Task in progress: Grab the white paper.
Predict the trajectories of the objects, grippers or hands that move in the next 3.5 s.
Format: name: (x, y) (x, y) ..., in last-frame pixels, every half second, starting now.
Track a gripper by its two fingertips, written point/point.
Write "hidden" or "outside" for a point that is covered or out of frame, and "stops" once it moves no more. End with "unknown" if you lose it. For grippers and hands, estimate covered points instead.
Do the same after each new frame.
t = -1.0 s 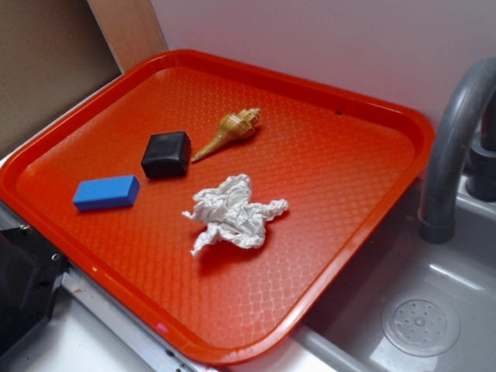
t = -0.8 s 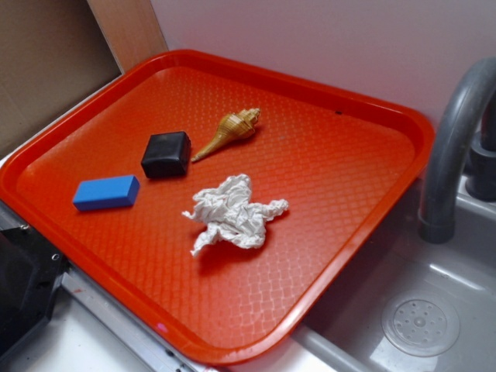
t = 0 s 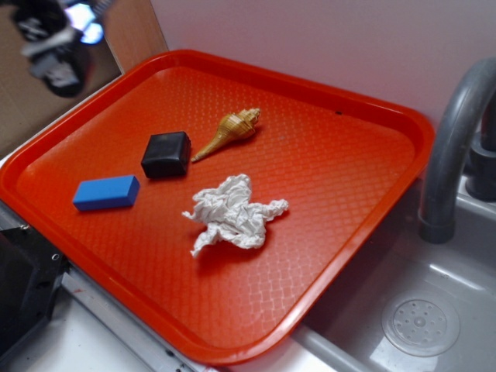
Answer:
crumpled white paper: (232, 214) (232, 214) (232, 214) (232, 213) (233, 212) (232, 207) (189, 157) (115, 67)
robot's right gripper: (95, 34)/(89, 69) (219, 76)/(182, 123) (257, 136)/(195, 172) (261, 186)/(205, 217) (259, 197)/(212, 223) (238, 207)/(217, 222) (194, 145)/(188, 164) (104, 70)/(109, 85)

